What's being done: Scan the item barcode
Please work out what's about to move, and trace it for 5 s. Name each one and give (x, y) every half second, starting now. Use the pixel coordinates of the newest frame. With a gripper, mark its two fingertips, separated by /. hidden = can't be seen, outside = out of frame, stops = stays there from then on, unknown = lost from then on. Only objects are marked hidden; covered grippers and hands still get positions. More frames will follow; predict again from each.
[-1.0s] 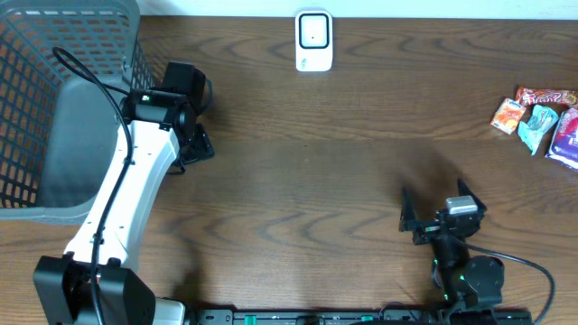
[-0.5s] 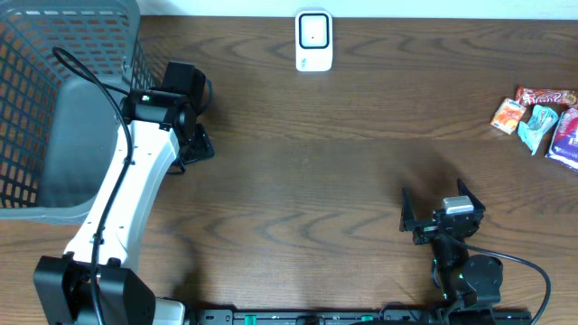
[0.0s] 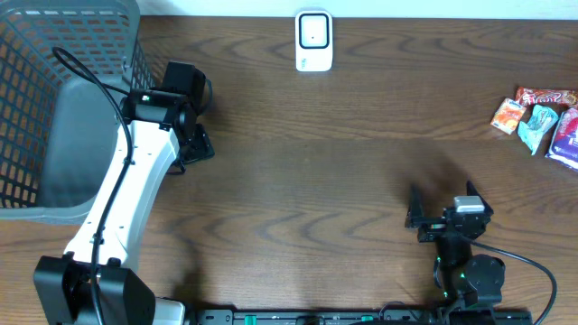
robot's left gripper: (144, 166)/(190, 153) (144, 166)/(190, 153) (144, 166)/(190, 153) (144, 166)/(190, 153) (166, 144)/(211, 129) (185, 175)/(231, 185) (185, 187)/(230, 201) (169, 182)/(216, 191) (155, 179)/(204, 182) (156, 182)/(204, 187) (151, 184)/(199, 185)

